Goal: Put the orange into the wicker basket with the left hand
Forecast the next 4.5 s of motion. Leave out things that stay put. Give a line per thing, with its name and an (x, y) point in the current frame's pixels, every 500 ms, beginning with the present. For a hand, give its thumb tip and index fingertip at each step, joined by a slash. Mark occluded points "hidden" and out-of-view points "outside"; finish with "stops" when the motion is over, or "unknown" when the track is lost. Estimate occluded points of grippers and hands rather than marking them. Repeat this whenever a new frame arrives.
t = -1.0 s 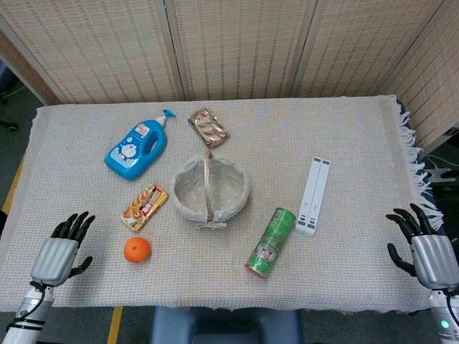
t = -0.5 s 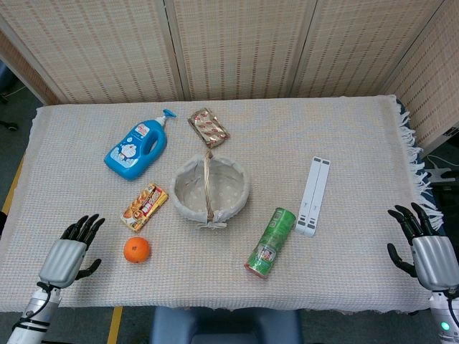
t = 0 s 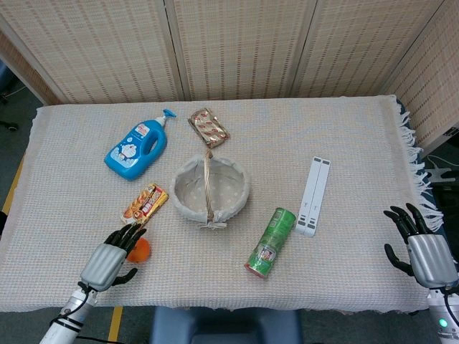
orange: (137, 250) (137, 249) (136, 242) (134, 210) (156, 185) (187, 187) (193, 188) (190, 192) (197, 193) (195, 197)
left robot hand: (136, 269)/(146, 230) (138, 264)/(147, 227) (138, 255)/(144, 224) (137, 224)/(141, 195) (159, 199)/(164, 170) (189, 200)/(196, 169) (193, 201)/(202, 166) (188, 206)/(199, 169) (179, 210)/(190, 174) (125, 225)/(135, 189)

